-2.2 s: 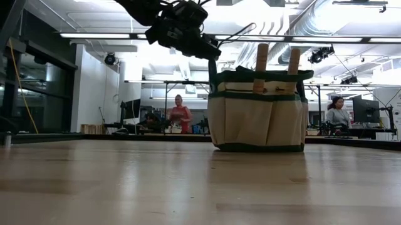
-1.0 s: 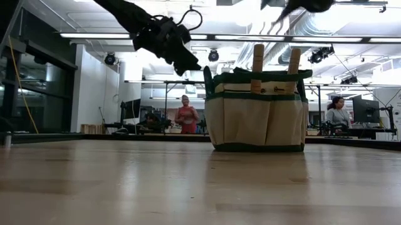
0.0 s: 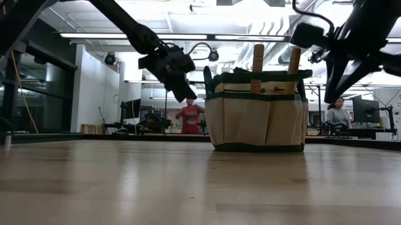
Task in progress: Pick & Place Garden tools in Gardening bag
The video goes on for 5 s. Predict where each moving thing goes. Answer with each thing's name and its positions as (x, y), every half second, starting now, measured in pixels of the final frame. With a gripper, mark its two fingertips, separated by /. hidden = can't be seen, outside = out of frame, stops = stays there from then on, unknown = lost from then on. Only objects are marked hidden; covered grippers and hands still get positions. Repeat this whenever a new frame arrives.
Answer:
beige and green gardening bag: (258, 111) (258, 111) (257, 111) (253, 111) (248, 111) (246, 111) (246, 111) (245, 111) (251, 110) (258, 110) (263, 111)
robot's left gripper: (196, 98)/(196, 98) (200, 102)/(200, 102) (204, 103)/(204, 103) (200, 104)/(200, 104) (198, 99)/(198, 99) (196, 106)/(196, 106) (206, 113)/(206, 113) (215, 110)/(215, 110) (216, 108)/(216, 108) (233, 98)/(233, 98) (217, 101)/(217, 101)
robot's right gripper: (326, 102)/(326, 102) (315, 105)/(315, 105) (312, 101)/(312, 101) (302, 102)/(302, 102) (291, 104)/(291, 104) (287, 105)/(287, 105) (288, 106)/(288, 106) (287, 106)/(287, 106) (275, 103)/(275, 103) (266, 100)/(266, 100) (270, 91)/(270, 91)

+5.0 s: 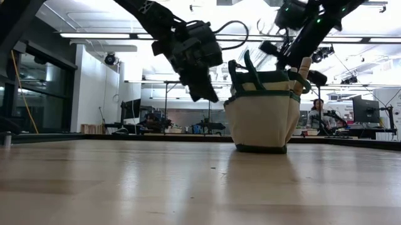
beige and green gardening bag: (263, 111) (263, 111) (263, 111) (263, 111) (263, 111) (263, 111) (263, 111) (263, 111) (264, 110) (265, 110) (283, 109)
robot's left gripper: (217, 101)/(217, 101) (202, 105)/(202, 105) (214, 87)/(214, 87) (223, 101)/(223, 101) (229, 105)/(229, 105) (230, 101)/(230, 101) (229, 83)/(229, 83) (224, 74)/(224, 74) (218, 76)/(218, 76) stops
robot's right gripper: (270, 91)/(270, 91) (272, 56)/(272, 56) (278, 50)/(278, 50) (270, 69)/(270, 69) (257, 100)/(257, 100) (252, 90)/(252, 90) (256, 23)/(256, 23) (261, 19)/(262, 30) (277, 48)/(274, 59) (279, 71)/(272, 77) (290, 87)/(286, 90)

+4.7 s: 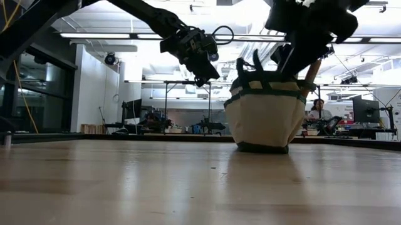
beige and green gardening bag: (266, 110) (294, 109) (319, 108) (334, 109) (335, 108) (335, 108) (336, 109) (337, 112) stops
robot's left gripper: (218, 76)/(218, 76) (218, 76)/(218, 76) (219, 70)/(219, 70) (221, 67)/(221, 67) (221, 67)/(221, 67) (221, 67)/(221, 67) (221, 67)/(221, 67) (221, 67)/(221, 67) (221, 67)/(221, 67) stops
robot's right gripper: (280, 81)/(273, 86) (305, 87)/(304, 87) (369, 84)/(369, 84) (381, 88)/(381, 88) (381, 87)/(381, 87) (364, 87)/(364, 87) (365, 88)/(365, 88) (373, 87)/(357, 86) (376, 83)/(358, 82) (375, 77)/(359, 75) (357, 63)/(359, 62)

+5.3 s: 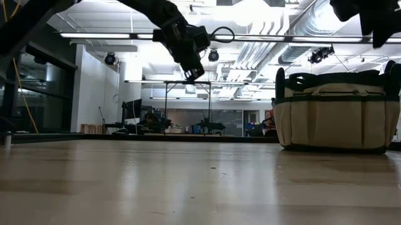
robot's left gripper: (201, 67)/(201, 67) (184, 53)/(184, 53) (175, 44)/(175, 44) (166, 51)/(166, 51) (166, 51)/(166, 51) (165, 51)/(165, 51) (165, 52)/(165, 52) (166, 51)/(166, 51) (188, 2)/(188, 2) outside outside
robot's right gripper: (370, 38)/(380, 48) outside/(399, 11) outside outside outside outside outside outside (313, 26)/(314, 33) outside outside

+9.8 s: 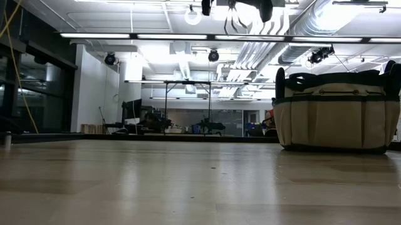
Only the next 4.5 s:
wooden-handled hand rake: (233, 6) (233, 7) (239, 7) (266, 9) (306, 19) (337, 30) (331, 50) (323, 59) (320, 68) (318, 74)
robot's right gripper: outside outside outside outside outside (312, 12)/(310, 18) (309, 35)/(308, 40) (301, 45)/(300, 49) (298, 57)/(297, 60) (296, 63)/(294, 66)

